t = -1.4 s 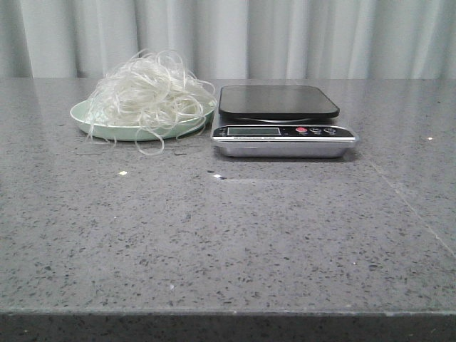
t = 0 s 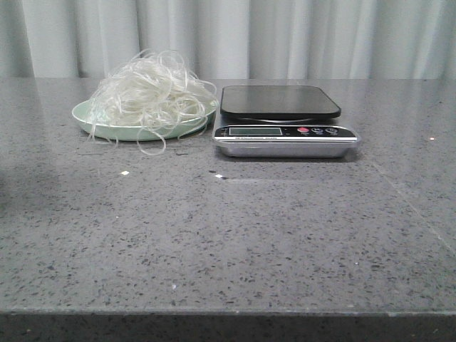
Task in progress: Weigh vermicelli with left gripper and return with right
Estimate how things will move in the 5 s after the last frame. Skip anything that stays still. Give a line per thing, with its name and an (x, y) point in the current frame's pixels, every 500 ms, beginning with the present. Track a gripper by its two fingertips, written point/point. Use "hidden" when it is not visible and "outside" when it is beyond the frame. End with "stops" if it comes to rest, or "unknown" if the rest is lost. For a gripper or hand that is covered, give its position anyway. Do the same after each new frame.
white vermicelli bundle: (150, 97) (150, 97) (151, 100) (195, 91) (238, 82) (273, 75) stops
left gripper: outside (78, 26)/(147, 21) (104, 99)/(178, 103) (150, 80)/(217, 87) (197, 60)/(256, 71) (234, 45)/(288, 58) outside outside outside outside outside

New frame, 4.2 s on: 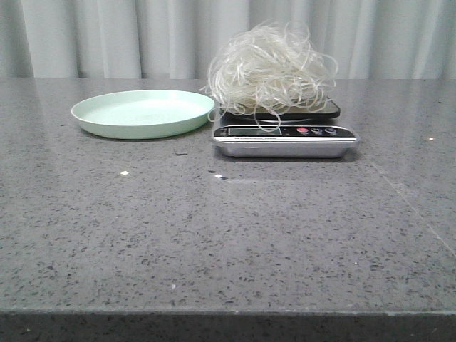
white vermicelli bundle: (271, 73) (271, 73) (271, 73) (271, 73) (269, 77) (264, 76) (189, 16) (143, 94) stops
right gripper: outside outside outside outside (252, 66)/(307, 56) (257, 70)/(285, 62) outside (127, 77)/(178, 77) outside outside outside

